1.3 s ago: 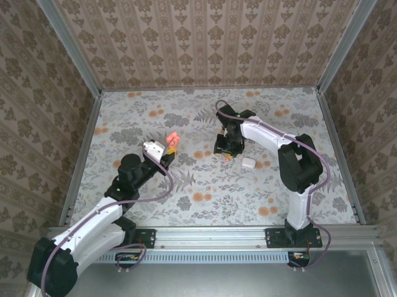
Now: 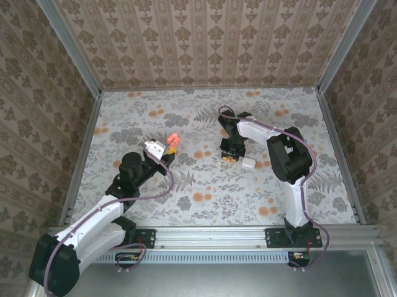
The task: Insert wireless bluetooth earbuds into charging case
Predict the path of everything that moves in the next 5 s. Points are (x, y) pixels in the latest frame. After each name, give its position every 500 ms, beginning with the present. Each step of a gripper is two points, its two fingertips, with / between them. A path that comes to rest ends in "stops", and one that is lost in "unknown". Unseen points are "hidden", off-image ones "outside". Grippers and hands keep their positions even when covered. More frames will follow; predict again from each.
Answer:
coral pink charging case: (173, 140) (177, 144) (193, 146) (204, 147) (204, 147) (205, 148) hidden hidden hidden hidden (205, 145)
coral pink earbud: (228, 160) (234, 158) hidden hidden hidden hidden hidden hidden hidden hidden (208, 146)
robot's left gripper: (172, 146)/(174, 147) (176, 149)/(179, 151) (194, 148)/(196, 150) (202, 151)/(203, 153) (203, 150)/(204, 153) (203, 150)/(204, 152) (203, 150)/(204, 153) (203, 151)/(204, 153) (203, 151)/(204, 154) (204, 152)/(205, 154) (204, 148)/(205, 150)
robot's right gripper: (226, 159)/(230, 160) (229, 157)/(232, 157) (221, 143)/(223, 141) (217, 137)/(219, 134) (214, 140)/(215, 136) (213, 141)/(214, 137) (212, 144)/(213, 140) (212, 147)/(212, 142) (211, 147)/(211, 142) (211, 149)/(212, 140) (212, 152)/(215, 139)

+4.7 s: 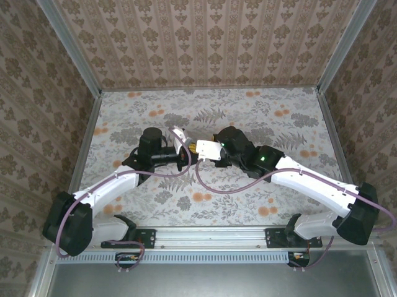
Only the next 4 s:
coral pink charging case: hidden (205, 145) (207, 145) (209, 149) (211, 156) (212, 162) stops
robot's left gripper: (204, 151)/(205, 153) (204, 148)/(205, 151) (204, 149)/(205, 152) (205, 151)/(206, 154) (211, 150)/(212, 150) (210, 164)/(216, 162) (161, 140)/(181, 139) (126, 148)/(147, 150) (111, 141)/(133, 137)
robot's right gripper: (211, 150)/(212, 140) (216, 150)/(222, 133) (210, 158)/(215, 138) (213, 157)/(214, 145) (230, 146)/(238, 139) (241, 145)/(251, 145) (269, 148)/(291, 150) (270, 142)/(292, 141) (259, 142)/(279, 139)

